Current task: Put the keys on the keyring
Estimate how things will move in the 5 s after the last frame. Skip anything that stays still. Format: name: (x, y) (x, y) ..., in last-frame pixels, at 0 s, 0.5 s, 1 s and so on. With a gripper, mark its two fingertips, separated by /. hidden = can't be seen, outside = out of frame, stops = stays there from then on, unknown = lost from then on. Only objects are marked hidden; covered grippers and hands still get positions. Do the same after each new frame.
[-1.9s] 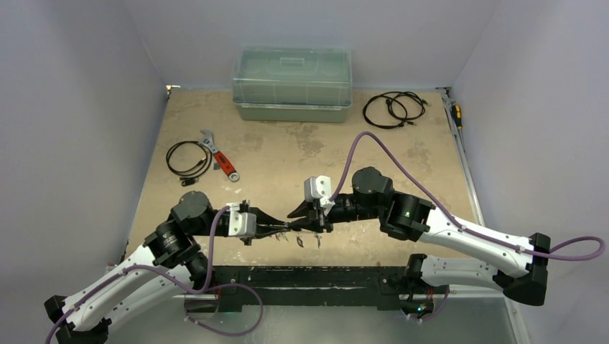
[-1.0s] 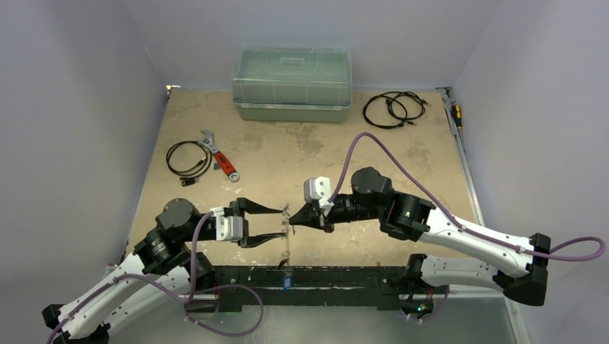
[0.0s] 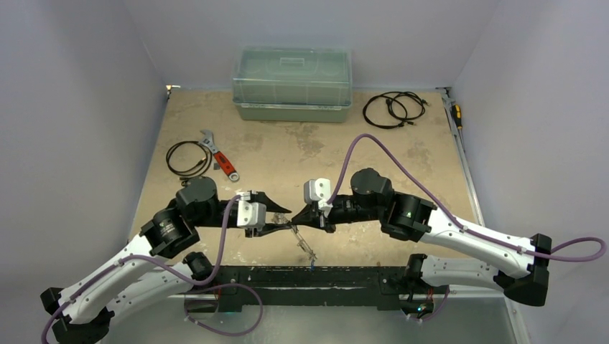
large metal keyring with tagged keys: (298, 238) (292, 238) (290, 236) stops
robot's right gripper: (291, 220)/(291, 220) (292, 218)/(292, 218) (292, 217)/(292, 217) (294, 216)/(294, 215) (299, 222)/(300, 201) (293, 218)/(294, 205) (289, 218)/(290, 211) (289, 218)/(289, 212) (289, 215)/(289, 215) (289, 215)/(289, 215) (291, 220)/(293, 206)

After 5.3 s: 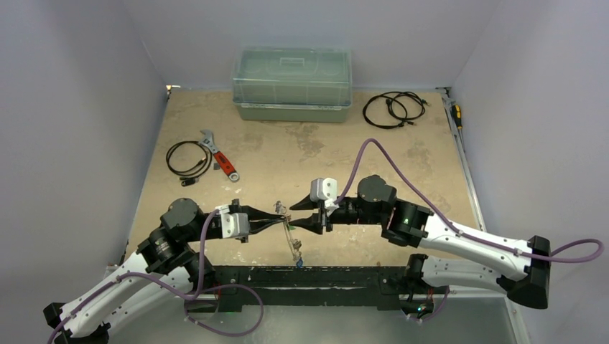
robot's left gripper: (285, 217)/(285, 218) (285, 217)/(285, 218) (284, 217)/(284, 218) (284, 216)/(284, 218) (276, 199)/(281, 227) (278, 184)/(282, 207) (293, 200)/(292, 220) (296, 204)/(296, 216) (298, 209)/(298, 218) (300, 216)/(300, 220) (303, 220)/(302, 221)
robot's right gripper: (288, 221)/(290, 208) (285, 221)/(286, 211) (282, 220)/(283, 213) (281, 218)/(281, 218) (284, 212)/(284, 212) (289, 201)/(289, 201) (295, 207)/(295, 207) (296, 214)/(296, 214) (297, 217)/(297, 217) (299, 219)/(299, 219) (302, 220)/(302, 220)

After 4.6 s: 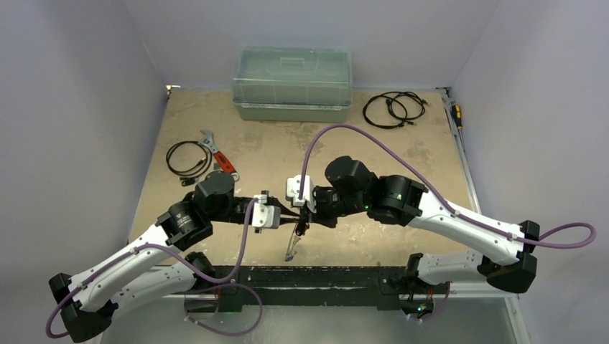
large metal keyring with tagged keys: (298, 231) (299, 233) (298, 231) (293, 229) (291, 232) (288, 232) (287, 232) (286, 234) (286, 234) (285, 232) (291, 227)
robot's left gripper: (301, 217)/(300, 221) (303, 219)/(303, 220) (297, 213)/(297, 214) (293, 212)/(293, 214) (289, 214)/(289, 216) (288, 215)/(288, 217) (286, 215)/(286, 216) (286, 215)/(286, 216) (286, 215)/(286, 216) (285, 213)/(285, 214) (281, 199)/(283, 219)
robot's right gripper: (300, 219)/(300, 219) (303, 220)/(303, 219) (301, 220)/(301, 202) (296, 219)/(298, 202) (295, 217)/(295, 207) (292, 218)/(292, 218) (295, 226)/(295, 212) (292, 224)/(291, 209) (286, 219)/(286, 212) (284, 216)/(284, 216) (289, 210)/(289, 210)

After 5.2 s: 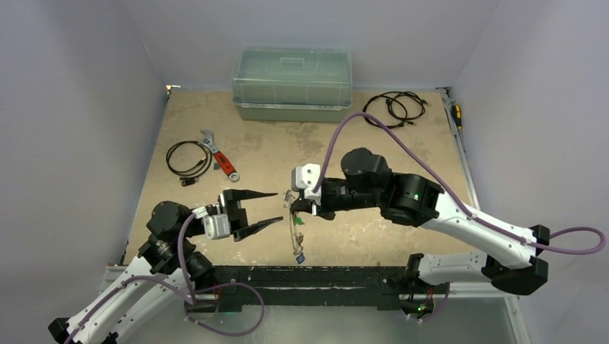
robot's left gripper: (279, 194)/(283, 215) (279, 183)/(286, 203) (286, 187)/(291, 208) (297, 207)/(298, 219) (300, 211)/(299, 219) (300, 218)/(300, 219) (295, 211)/(295, 212) (290, 210)/(290, 211) (290, 210)/(290, 212) (289, 210)/(289, 212) (290, 204)/(291, 224)
robot's right gripper: (290, 206)/(290, 206) (305, 211)/(305, 211) (308, 210)/(308, 210) (305, 216)/(305, 216) (302, 218)/(302, 218) (301, 220)/(301, 218) (302, 212)/(305, 193) (295, 213)/(297, 200) (289, 216)/(290, 209) (287, 213)/(287, 212) (296, 211)/(296, 211)

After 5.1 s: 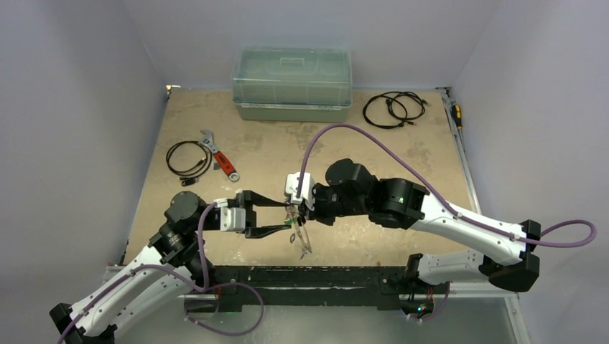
large metal keyring with tagged keys: (299, 226) (306, 232) (303, 234) (301, 233) (293, 227) (280, 222) (280, 230) (281, 228) (282, 232) (284, 230) (295, 221)
robot's left gripper: (291, 206)/(291, 224) (297, 210)/(297, 223) (300, 212)/(299, 220) (300, 214)/(300, 216) (287, 208)/(287, 210) (275, 208)/(275, 210) (277, 209)/(278, 210) (279, 208)/(279, 210) (279, 209)/(279, 210) (273, 190)/(278, 214) (288, 201)/(289, 215)
robot's right gripper: (299, 211)/(299, 211) (303, 215)/(303, 215) (301, 219)/(301, 219) (300, 222)/(301, 207) (307, 203)/(314, 184) (290, 220)/(292, 201) (286, 218)/(287, 204) (283, 218)/(283, 209) (280, 213)/(280, 213) (284, 208)/(284, 208) (295, 210)/(295, 210)

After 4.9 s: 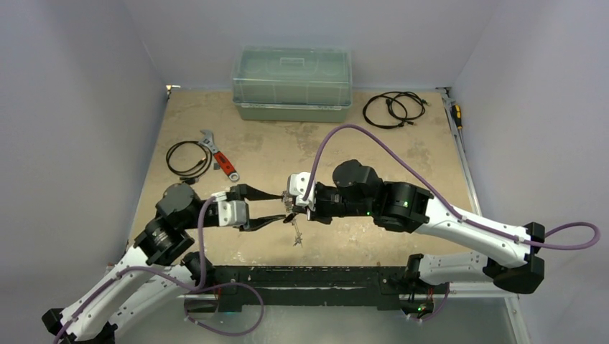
large metal keyring with tagged keys: (293, 218) (304, 234) (298, 227) (292, 221) (281, 230) (298, 241) (300, 242) (300, 242) (300, 241) (302, 237) (305, 233)
robot's left gripper: (285, 198)/(286, 214) (296, 207)/(296, 216) (297, 212)/(297, 213) (288, 207)/(289, 208) (285, 205)/(285, 206) (283, 202)/(284, 204) (287, 189)/(289, 195) (279, 177)/(289, 197) (260, 164)/(280, 186) stops
robot's right gripper: (292, 208)/(292, 208) (296, 213)/(296, 213) (296, 212)/(296, 212) (305, 201)/(312, 184) (304, 186)/(310, 170) (296, 206)/(299, 190) (317, 194)/(331, 188) (314, 225)/(331, 219) (313, 232)/(326, 229) (322, 232)/(322, 232) (327, 215)/(327, 215)

